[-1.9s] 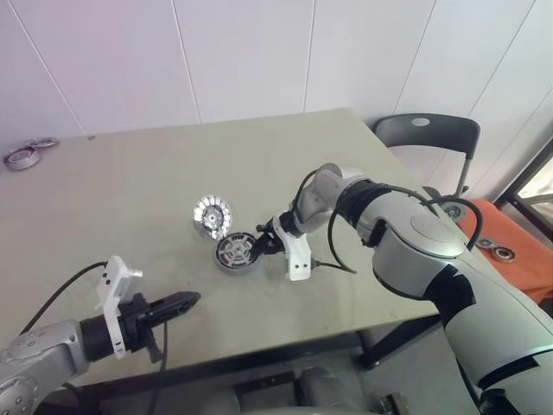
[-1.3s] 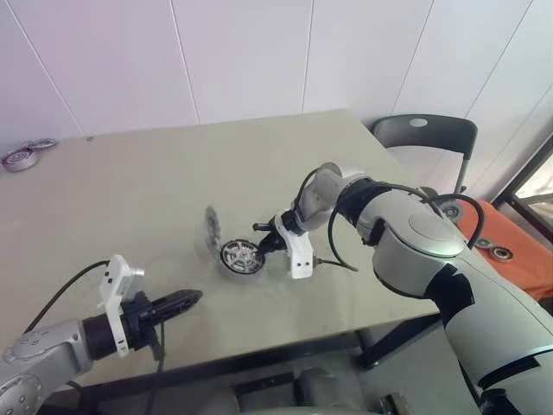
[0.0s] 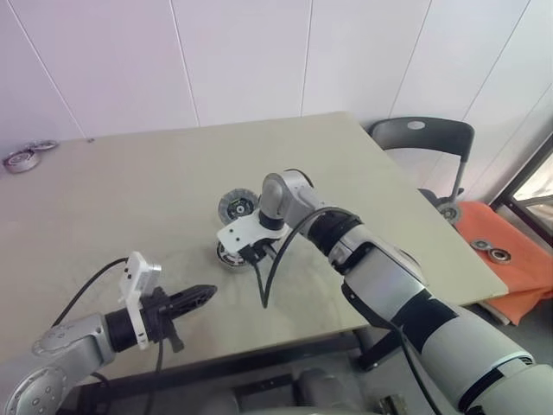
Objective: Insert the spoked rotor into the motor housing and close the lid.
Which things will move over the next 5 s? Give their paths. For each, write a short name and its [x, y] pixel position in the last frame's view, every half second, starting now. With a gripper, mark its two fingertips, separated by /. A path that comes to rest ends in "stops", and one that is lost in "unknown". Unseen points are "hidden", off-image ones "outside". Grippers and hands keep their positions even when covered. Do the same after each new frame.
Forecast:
motor housing with spoked rotor: [237, 252] [230, 254] [234, 252] [233, 252] [233, 252] [233, 252] [233, 252] [231, 256] [227, 261] [230, 261] [232, 262]
round gray motor lid: [239, 208] [234, 210] [239, 208] [239, 208] [239, 208] [239, 208] [239, 208] [231, 211] [223, 216] [231, 217] [238, 217]
left gripper: [216, 287]/[215, 290] [217, 287]/[216, 290] [175, 273]/[175, 277] [162, 284]/[162, 288] [175, 284]/[174, 287] [178, 281]/[177, 285] [179, 282]/[179, 285] [180, 282]/[179, 285] [184, 282]/[184, 285] [193, 277]/[193, 280] [201, 271]/[200, 276]
right gripper: [239, 251]/[245, 257] [235, 255]/[242, 261] [245, 245]/[251, 252] [239, 252]/[243, 257] [248, 246]/[250, 251] [248, 247]/[251, 252] [246, 246]/[249, 251] [248, 250]/[251, 255] [251, 253]/[255, 259] [255, 251]/[261, 258] [257, 249]/[264, 255]

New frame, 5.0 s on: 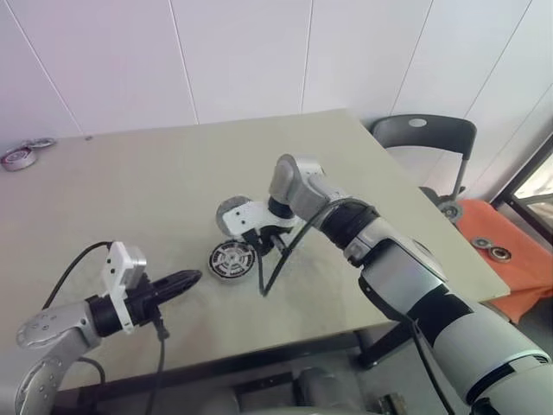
motor housing with spoked rotor: [232, 262] [231, 263] [229, 263] [227, 264] [227, 264] [226, 264] [216, 265] [213, 265] [217, 261] [216, 259] [243, 247]
round gray motor lid: [238, 217] [240, 219] [243, 220] [245, 221] [245, 221] [244, 221] [224, 221] [221, 221] [232, 219] [232, 218] [250, 216]
left gripper: [201, 271]/[200, 276] [196, 271]/[195, 275] [190, 270]/[189, 274] [187, 269]/[186, 273] [187, 269]/[186, 273] [188, 270]/[187, 273] [189, 270]/[188, 273] [191, 270]/[190, 273] [194, 269]/[193, 273] [194, 267]/[193, 271] [203, 259]/[202, 264]
right gripper: [257, 249]/[264, 255] [256, 249]/[262, 255] [255, 249]/[260, 254] [247, 249]/[251, 253] [237, 258]/[241, 263] [234, 264]/[238, 269] [230, 266]/[234, 271] [229, 265]/[233, 270] [232, 261]/[237, 266] [232, 260]/[237, 265] [251, 241]/[257, 247]

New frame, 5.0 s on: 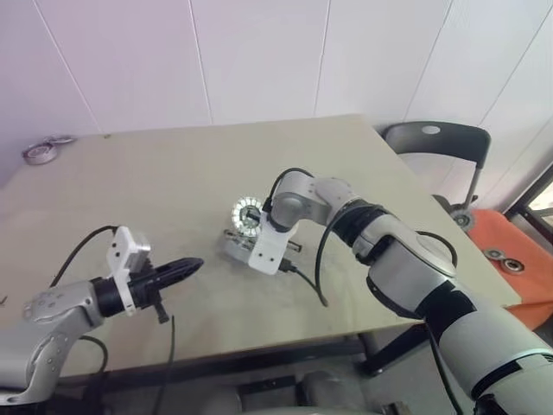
motor housing with spoked rotor: [243, 247] [251, 241] [263, 240] [271, 243] [238, 268] [230, 265] [221, 261] [218, 261] stops
round gray motor lid: [250, 216] [257, 213] [267, 212] [283, 213] [264, 232] [256, 227] [248, 223] [244, 224] stops
left gripper: [203, 259]/[202, 264] [210, 257]/[209, 261] [210, 259]/[209, 263] [215, 257]/[214, 261] [212, 263]/[211, 266] [210, 262]/[209, 265] [207, 261]/[206, 265] [172, 255]/[171, 259] [160, 257]/[159, 260] [160, 262]/[160, 267] [162, 268]/[162, 271]
right gripper: [251, 241]/[257, 247] [260, 236]/[266, 242] [270, 235]/[276, 241] [275, 239]/[281, 245] [239, 265]/[248, 272] [230, 264]/[239, 270] [220, 262]/[230, 268] [230, 255]/[241, 267] [242, 244]/[255, 255] [225, 251]/[237, 261] [212, 264]/[225, 277]

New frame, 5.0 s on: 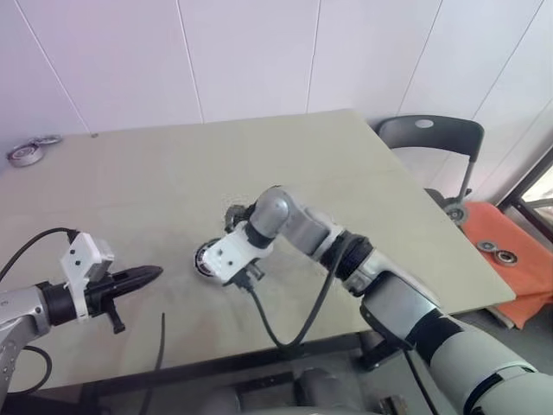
motor housing with spoked rotor: [216, 260] [216, 259] [216, 257] [217, 257] hidden hidden hidden [222, 247] [222, 248] [220, 248] [218, 249]
round gray motor lid: [239, 225] [239, 225] [242, 223] hidden hidden hidden hidden [250, 220] [251, 220] [249, 220] [246, 220]
left gripper: [162, 268]/[162, 271] [166, 270]/[165, 273] [162, 271]/[161, 275] [161, 271]/[160, 275] [163, 270]/[163, 274] [165, 268]/[164, 271] [165, 265]/[164, 268] [166, 262]/[165, 265] [157, 259]/[157, 262] [146, 259]/[146, 263] [134, 264]/[134, 267]
right gripper: [212, 264]/[225, 277] [213, 265]/[226, 277] [221, 261]/[234, 272] [209, 263]/[223, 275] [190, 271]/[205, 282] [180, 267]/[194, 280] [168, 262]/[179, 277] [155, 257]/[164, 274] [207, 175]/[208, 190] [284, 169]/[281, 179] [278, 212]/[278, 216]

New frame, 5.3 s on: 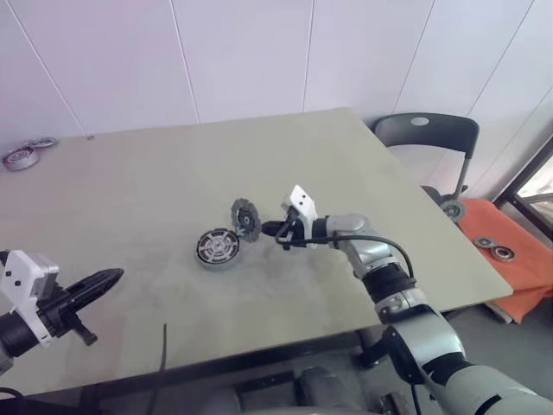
round gray motor lid: [246, 220] [241, 219] [238, 211] [238, 211] [238, 212] [234, 214] [223, 229] [221, 237] stops
left gripper: [123, 270]/[123, 273] [136, 269]/[136, 273] [143, 265]/[142, 269] [147, 262]/[146, 266] [151, 259]/[150, 263] stops
right gripper: [261, 226]/[261, 230] [252, 230]/[252, 234] [251, 219]/[251, 223] [262, 210]/[262, 214] [273, 201]/[273, 206] [234, 204]/[235, 209] [217, 217]/[218, 222] [213, 225]/[214, 229] [212, 231]/[213, 235] [207, 229]/[208, 233] [212, 222]/[212, 226]

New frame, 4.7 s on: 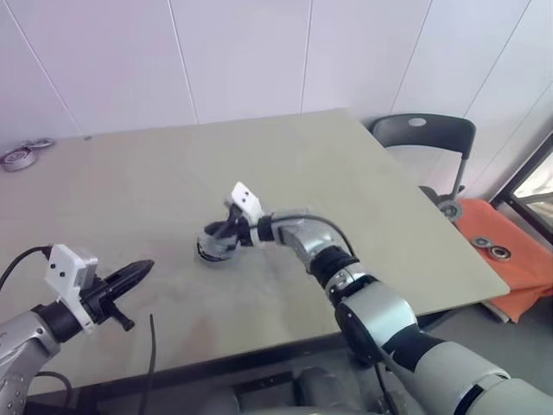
motor housing with spoked rotor: [218, 247] [218, 248] [219, 248] [221, 248] [220, 248] [221, 247] [223, 246] [222, 246] [222, 247] [223, 255] [226, 260]
round gray motor lid: [218, 240] [219, 241] [220, 242] [223, 242] [222, 242] [222, 239] [223, 232] [224, 231] [225, 231] [227, 237] [232, 243]
left gripper: [153, 261]/[153, 265] [152, 255]/[152, 259] [151, 249]/[151, 253] [152, 243]/[152, 246] [155, 245]/[155, 248] [154, 247]/[154, 250] [150, 246]/[151, 250] [152, 242]/[152, 245] [153, 238]/[153, 241] [154, 235]/[154, 238] [157, 233]/[157, 237]
right gripper: [204, 227]/[205, 232] [217, 219]/[217, 223] [229, 210]/[229, 214] [245, 208]/[245, 212] [240, 216]/[241, 224] [223, 230]/[226, 255] [228, 219]/[231, 245] [227, 222]/[230, 237] [228, 225]/[231, 232] [234, 228]/[238, 235] [239, 231]/[242, 238]

